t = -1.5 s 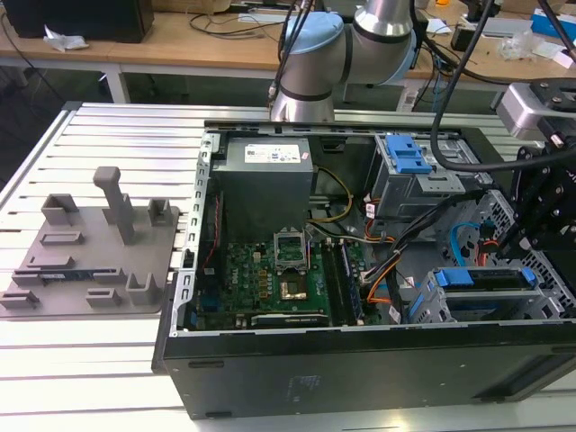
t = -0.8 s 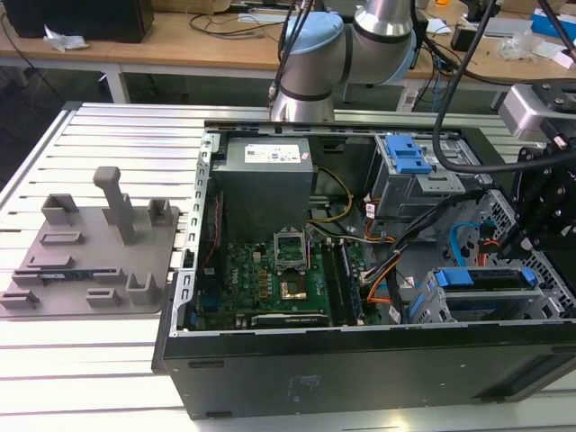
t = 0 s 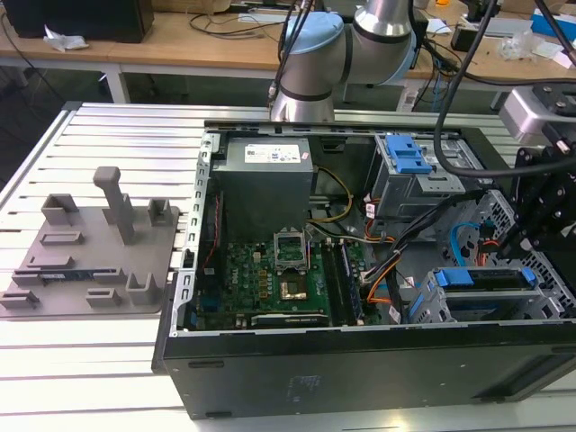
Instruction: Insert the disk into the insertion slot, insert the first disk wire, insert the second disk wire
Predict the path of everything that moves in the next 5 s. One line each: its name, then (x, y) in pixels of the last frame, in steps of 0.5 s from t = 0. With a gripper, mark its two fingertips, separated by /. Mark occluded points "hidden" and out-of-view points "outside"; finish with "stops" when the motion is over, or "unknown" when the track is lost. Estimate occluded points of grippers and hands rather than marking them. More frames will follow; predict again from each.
gripper: (512, 249)/(514, 254) (512, 250)/(515, 255) (512, 252)/(515, 257) (512, 253)/(515, 259) (512, 255)/(515, 260) (513, 256)/(515, 262) (513, 258)/(515, 264) (513, 260)/(515, 265) stops

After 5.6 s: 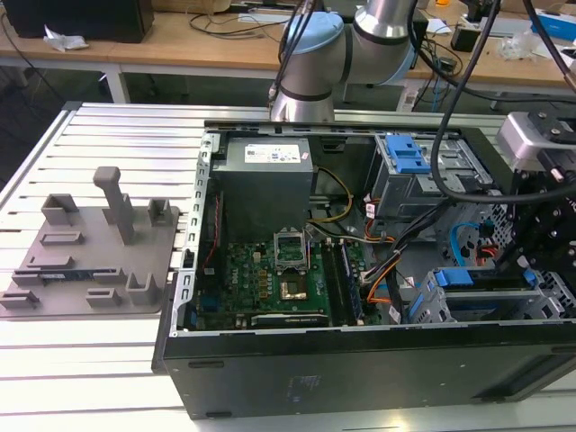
gripper: (509, 265)/(511, 270) (508, 266)/(510, 272) (506, 268)/(508, 274) (509, 260)/(514, 271) (518, 247)/(524, 259) (518, 247)/(524, 258) (518, 247)/(524, 258) (518, 247)/(524, 258) (517, 241)/(523, 252) (519, 218)/(526, 227) (522, 219)/(530, 227)

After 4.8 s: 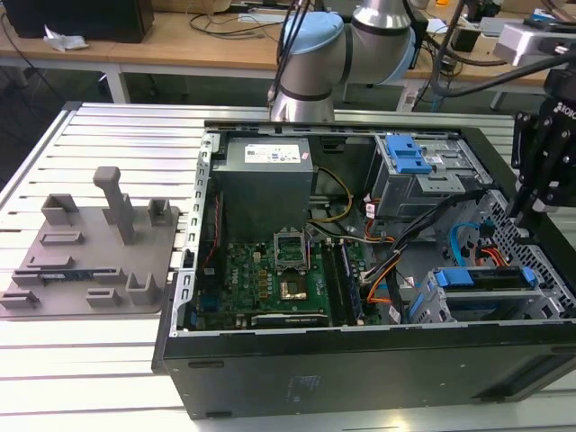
gripper: (520, 217)/(527, 226) (519, 216)/(527, 223) (506, 208)/(517, 218) (503, 213)/(515, 222) (492, 218)/(502, 227) (489, 222)/(499, 232) (485, 225)/(495, 234) (484, 225)/(493, 235) (485, 227)/(490, 233) (486, 232)/(489, 235) (493, 244)/(496, 248)

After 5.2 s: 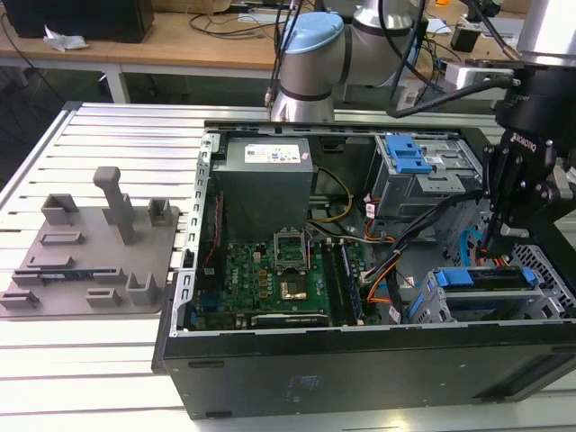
gripper: (495, 247)/(498, 251) (498, 251)/(500, 255) (494, 244)/(497, 248) (493, 247)/(496, 252) (493, 250)/(496, 255) (494, 252)/(497, 258) (495, 255)/(498, 260) (494, 254)/(497, 259) (495, 255)/(497, 260) (496, 257)/(499, 263) (497, 260)/(500, 265)

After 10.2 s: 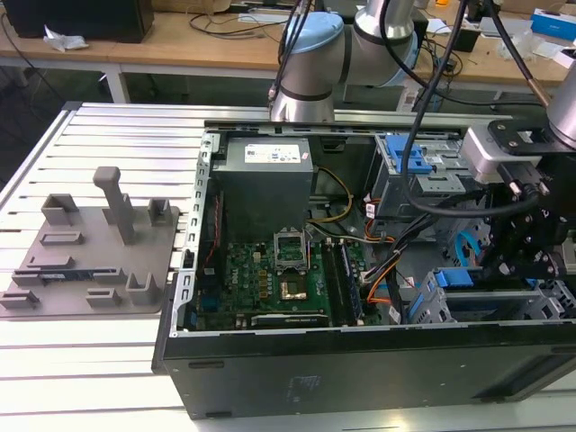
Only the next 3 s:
gripper: (492, 270)/(494, 276) (496, 260)/(502, 271) (504, 249)/(510, 260) (507, 250)/(510, 255) (508, 251)/(508, 252) stops

